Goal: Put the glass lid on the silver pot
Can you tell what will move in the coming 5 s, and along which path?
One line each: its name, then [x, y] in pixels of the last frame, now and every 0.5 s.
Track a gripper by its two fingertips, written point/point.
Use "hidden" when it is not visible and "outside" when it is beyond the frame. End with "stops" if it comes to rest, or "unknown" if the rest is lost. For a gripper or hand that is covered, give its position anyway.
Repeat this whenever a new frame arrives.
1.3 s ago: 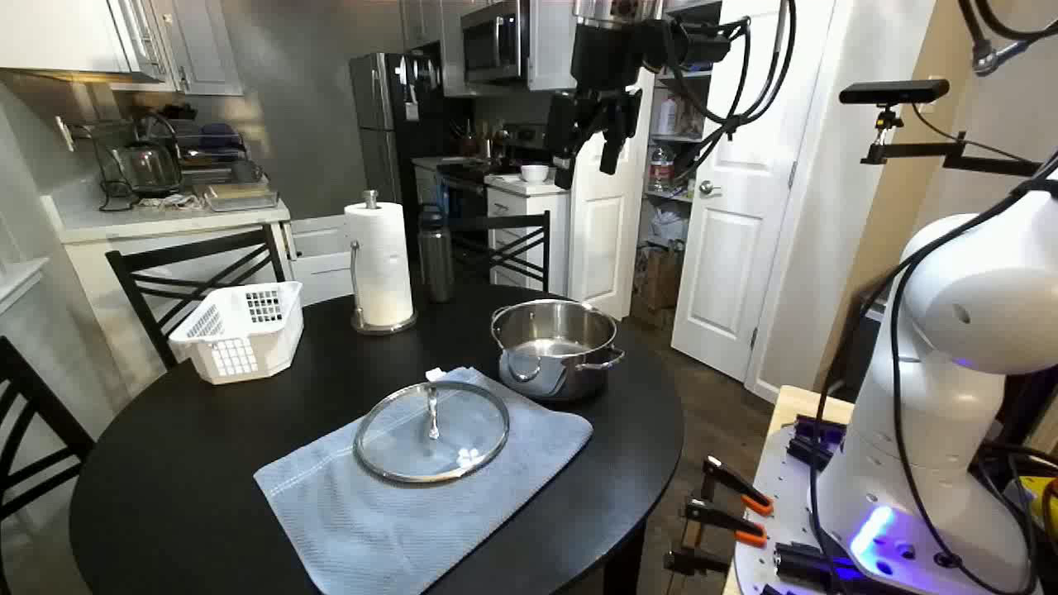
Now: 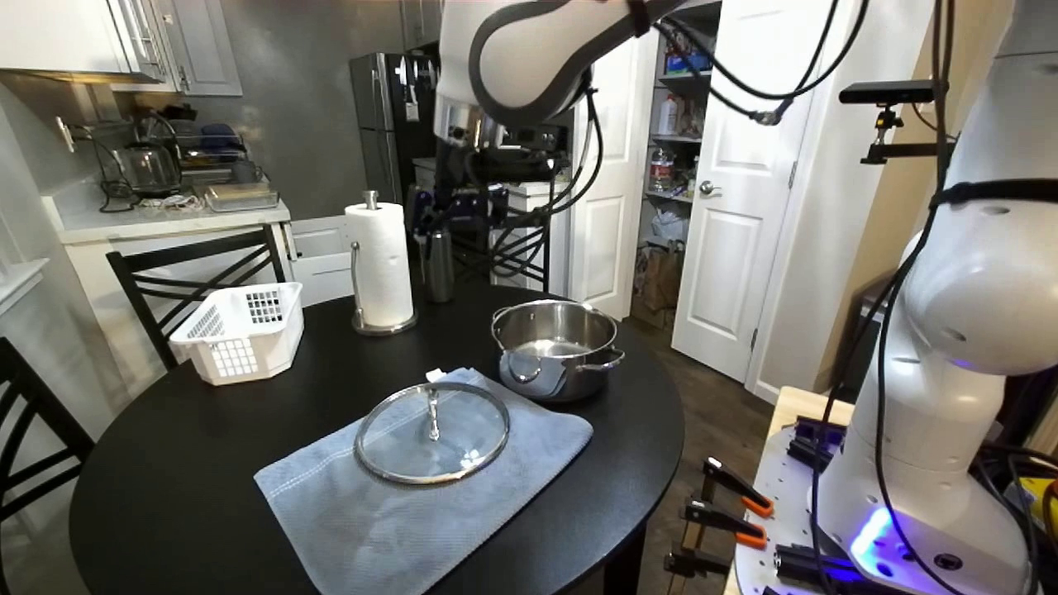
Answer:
glass lid: [431, 430] [431, 430] [431, 430] [431, 430] [431, 430] [431, 430] [432, 429] [433, 422] [428, 393] [446, 365] [479, 349]
gripper: [480, 249]/[428, 255] [463, 256]/[411, 262] [458, 312]/[405, 318] [446, 372]/[393, 378] [450, 389]/[397, 396] [443, 398]/[405, 401] [438, 406]/[426, 408] [440, 401]/[430, 402] [433, 368]/[423, 369] [457, 340]/[447, 339] [486, 325]/[476, 324]

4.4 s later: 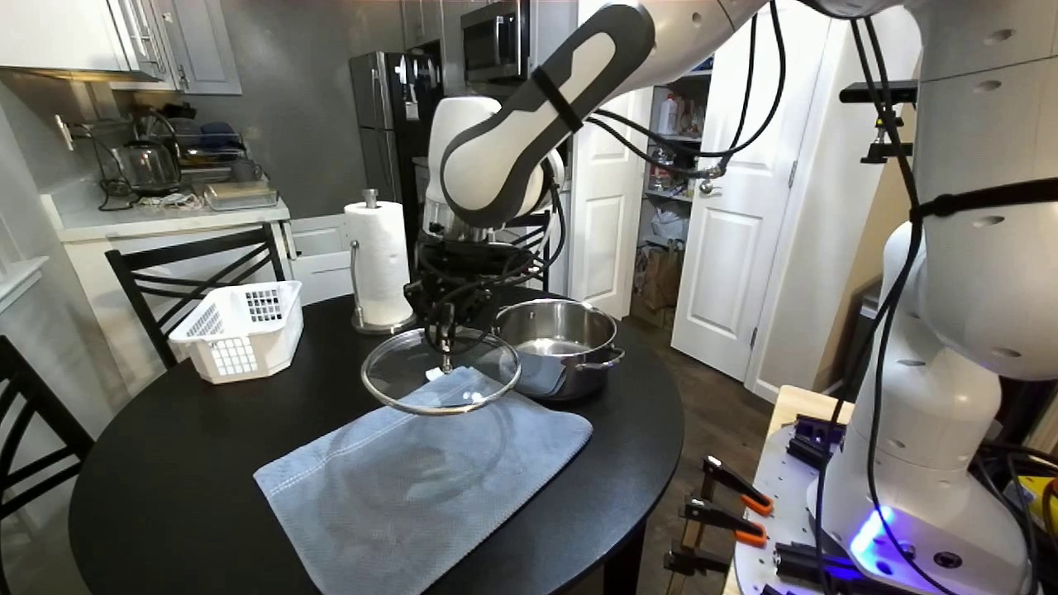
glass lid: [440, 369] [473, 352] [509, 335] [533, 325] [546, 323] [555, 322] [559, 321] [558, 321] [554, 320] [548, 319] [546, 319]
gripper: [448, 344]/[438, 345] [482, 326]/[472, 326] [515, 314]/[506, 312] [538, 306]/[530, 304] [553, 305]/[545, 303] [557, 305]/[550, 302] [560, 301]/[553, 299] [557, 294]/[550, 292] [556, 303]/[549, 301] [548, 302]/[540, 299] [548, 301]/[531, 295]

